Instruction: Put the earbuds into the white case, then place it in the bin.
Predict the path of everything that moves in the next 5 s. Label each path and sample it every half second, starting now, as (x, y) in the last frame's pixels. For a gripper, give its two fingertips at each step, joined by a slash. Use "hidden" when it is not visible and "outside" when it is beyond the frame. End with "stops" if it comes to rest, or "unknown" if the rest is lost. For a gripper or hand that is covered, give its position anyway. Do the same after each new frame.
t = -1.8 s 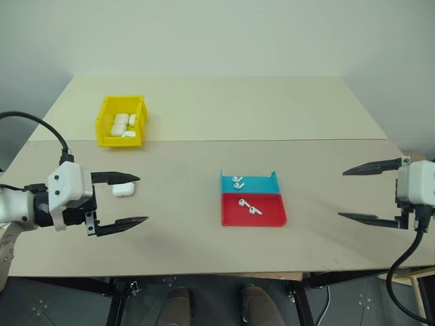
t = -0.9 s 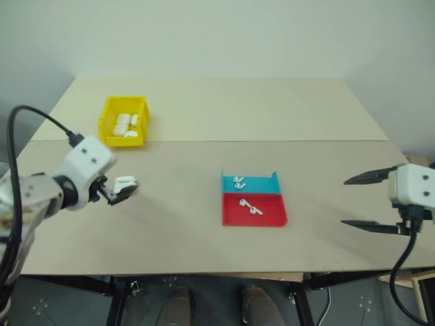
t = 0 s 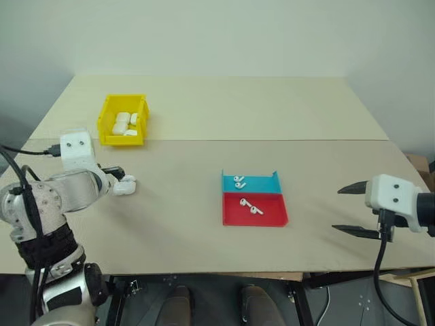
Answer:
white earbud charging case: (124, 186) (124, 186) (125, 185) (126, 185) (128, 180) (132, 156) (164, 130) (191, 182) (186, 226) (189, 234) (190, 237)
left gripper: (94, 173)/(124, 175) (107, 183)/(137, 185) (112, 185)/(139, 186) (114, 186)/(140, 186) (116, 181)/(141, 182) (120, 158)/(145, 161) (152, 129)/(181, 139) (186, 173)/(205, 199) (184, 212)/(196, 243) (192, 218)/(199, 251) (194, 220)/(199, 253)
right gripper: (337, 192)/(332, 226) (334, 198)/(328, 230) (336, 199)/(328, 232) (337, 199)/(329, 231) (337, 199)/(329, 231) (337, 199)/(330, 230) (340, 187)/(330, 219) (304, 179)/(302, 215) (266, 194)/(264, 214) (254, 202)/(252, 215) (252, 201)/(249, 213)

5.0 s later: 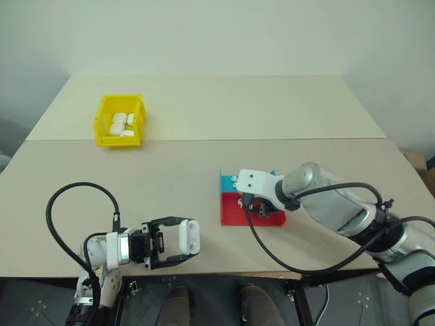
white earbud charging case: (190, 237) (190, 237) (191, 237) (192, 236) (194, 223) (199, 207) (204, 191) (206, 185) (199, 199) (192, 214) (192, 228)
white earbud: (253, 211) (253, 211) (253, 211) (254, 211) (256, 194) (239, 184) (222, 174) (209, 171) (202, 188) (196, 205) (195, 219)
left gripper: (194, 220)/(199, 253) (195, 220)/(200, 253) (195, 220)/(200, 253) (195, 219)/(201, 251) (197, 206)/(205, 240) (198, 193)/(212, 227) (200, 179)/(219, 214) (201, 174)/(222, 209) (196, 187)/(212, 221) (191, 200)/(202, 233) (190, 213)/(201, 245)
right gripper: (252, 201)/(249, 213) (253, 204)/(250, 213) (253, 206)/(250, 214) (254, 208)/(252, 214) (254, 191)/(253, 198) (236, 179)/(235, 190) (218, 168)/(217, 183) (208, 159)/(207, 176) (220, 156)/(220, 176) (232, 153)/(233, 175) (233, 158)/(236, 173)

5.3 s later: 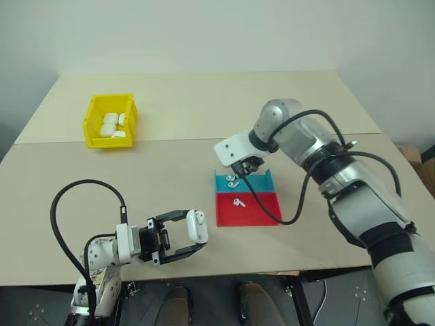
white earbud charging case: (197, 227) (201, 232) (204, 229) (205, 228) (207, 229) stops
white earbud: (200, 218) (204, 223) (207, 221) (207, 219) (209, 220) stops
left gripper: (196, 212)/(207, 243) (200, 217)/(210, 247) (202, 214)/(213, 245) (203, 213)/(213, 244) (205, 213)/(215, 245) stops
right gripper: (232, 168)/(237, 178) (230, 175)/(234, 183) stops

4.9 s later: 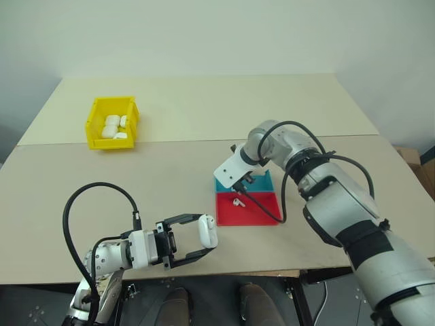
white earbud charging case: (208, 232) (207, 231) (207, 231) (210, 194) (213, 170) (220, 169) (224, 171) (224, 169) (229, 169) (249, 174) (254, 176)
white earbud: (211, 223) (210, 222) (210, 222) (213, 185) (216, 162) (224, 161) (227, 162) (228, 160) (232, 161) (248, 167) hidden
white earbud: hidden hidden hidden hidden (261, 126) (239, 155) (233, 163) (232, 168) (235, 175) (251, 178) hidden
white earbud: (236, 189) (236, 189) (236, 189) (239, 189) (239, 189) (239, 189) (239, 189) (239, 189) hidden (241, 189) (245, 190)
left gripper: (206, 215)/(217, 247) (205, 215)/(216, 247) (205, 215)/(216, 247) (205, 183)/(222, 211) (207, 163)/(229, 190) (214, 163)/(237, 191) (217, 164)/(241, 192) (218, 162)/(241, 190) (223, 161)/(245, 189) (242, 161)/(258, 188) (232, 156)/(248, 181)
right gripper: (229, 176)/(235, 185) (230, 177)/(234, 183) (230, 177)/(234, 183) (246, 133)/(247, 143) (260, 120)/(255, 135) (238, 149)/(233, 162) (234, 157)/(228, 170) (232, 161)/(227, 175) (236, 162)/(233, 175) (228, 156)/(228, 161) (227, 166)/(229, 170)

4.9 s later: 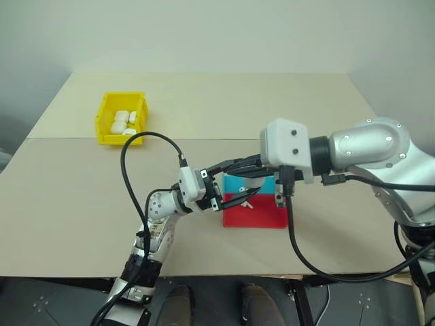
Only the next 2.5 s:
white earbud charging case: (254, 176) hidden hidden hidden hidden (121, 123)
left gripper: (245, 161)/(261, 188) (177, 137)/(196, 150) (108, 113)/(132, 113) (123, 124)/(146, 133) (141, 139)/(161, 160) (154, 162)/(168, 196)
right gripper: (223, 168)/(226, 173) (242, 157)/(243, 160) (262, 145)/(261, 147) (279, 158)/(278, 160) (300, 174)/(298, 177) (326, 188)/(325, 191)

